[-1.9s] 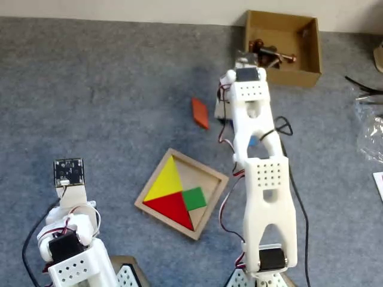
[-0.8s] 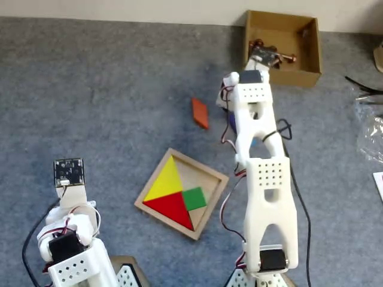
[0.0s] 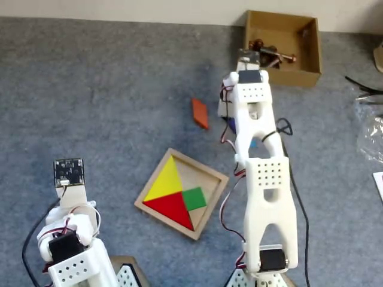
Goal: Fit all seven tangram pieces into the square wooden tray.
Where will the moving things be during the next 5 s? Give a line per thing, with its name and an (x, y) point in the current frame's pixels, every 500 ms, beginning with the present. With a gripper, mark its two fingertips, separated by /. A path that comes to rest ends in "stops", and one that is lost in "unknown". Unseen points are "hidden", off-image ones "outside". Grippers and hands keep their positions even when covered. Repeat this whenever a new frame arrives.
right gripper: (227, 118)/(248, 124) (227, 124)/(248, 124) (226, 128)/(247, 122) (226, 130)/(246, 122) (225, 132)/(245, 121) (224, 130)/(245, 122) (226, 127)/(247, 124) (223, 129)/(245, 123) stops

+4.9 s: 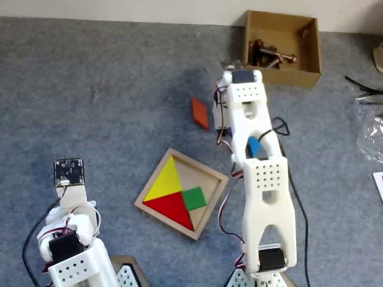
purple triangle: (236, 129) (236, 129) (236, 129) (236, 129) (236, 129) (236, 129) (235, 129) (235, 128) (232, 128) (229, 128) (224, 141)
right gripper: (224, 130)/(245, 127) (223, 129)/(244, 126) (223, 129)/(244, 126) (223, 129)/(244, 127) (223, 128)/(243, 127) (223, 128)/(242, 128) (223, 127)/(241, 127) (222, 126)/(240, 126) (219, 127)/(238, 125) (215, 128)/(235, 123) (218, 148)/(231, 136)

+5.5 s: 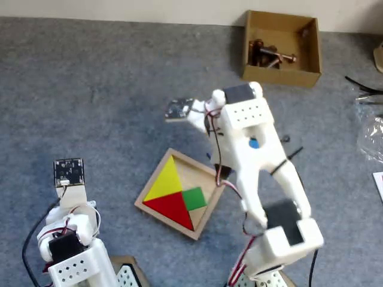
purple triangle: (220, 157) (216, 166) (212, 172) (210, 181) (210, 184) (204, 163) (204, 168) (205, 173) (205, 177) (206, 180) (207, 180)
right gripper: (223, 172)/(227, 153) (225, 182)/(226, 161) (223, 185)/(222, 164) (223, 190)/(217, 171) (223, 192)/(212, 174) (215, 174)/(209, 155) (217, 179)/(211, 160) (218, 183)/(212, 164) (219, 187)/(212, 168) (218, 185)/(214, 168) (217, 177)/(223, 166)

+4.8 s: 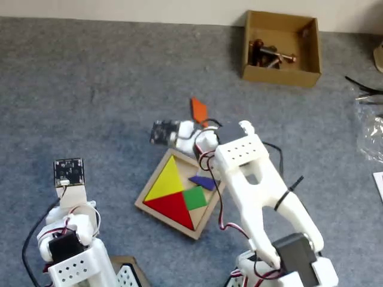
purple triangle: (206, 181) (208, 179) (207, 179) (207, 179) (207, 180) (206, 181) (206, 181) (203, 178) (200, 176) stops
right gripper: (214, 181)/(217, 168) (220, 170)/(232, 164) (218, 170)/(230, 167) (216, 169)/(228, 170) (206, 172)/(218, 175) (200, 173)/(212, 178) (200, 173)/(211, 178) (208, 170)/(218, 176) (218, 166)/(227, 172) (224, 161)/(234, 164) (209, 181)/(219, 182)

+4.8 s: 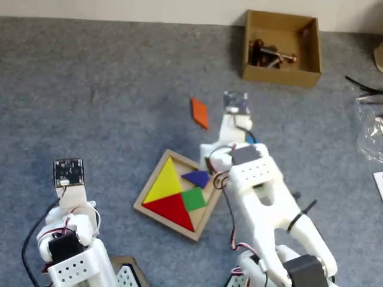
purple triangle: (200, 176) (200, 176) (201, 176) (203, 175) (204, 174) (206, 174) (207, 174) (210, 172) (211, 164) stops
green square: (193, 199) (193, 199) (194, 199) (195, 196) (197, 194) (199, 192) (200, 191) (203, 190) stops
right gripper: (214, 173)/(224, 175) (203, 191)/(214, 191) (202, 195)/(212, 195) (204, 194)/(214, 194) (206, 193)/(217, 192) (209, 192)/(219, 191) (210, 192)/(220, 190) (215, 192)/(225, 189) (218, 175)/(229, 174) (216, 165)/(227, 166) (213, 162)/(223, 164)

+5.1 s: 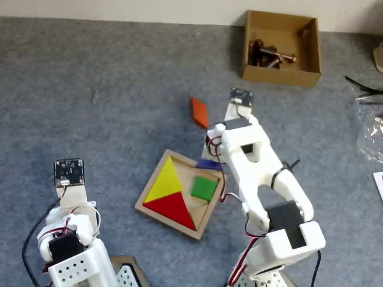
purple triangle: (211, 163) (215, 163) (215, 163) (215, 163) (217, 164) (219, 165) (229, 169) (234, 170) hidden hidden hidden
right gripper: (212, 161)/(223, 164) (220, 162)/(231, 164) (226, 151)/(240, 155) (205, 156)/(231, 159) (198, 165)/(229, 167) (205, 164)/(234, 166) (212, 171)/(240, 170) (220, 171)/(243, 170) (222, 175)/(241, 171) (220, 183)/(238, 174) (213, 191)/(230, 180)

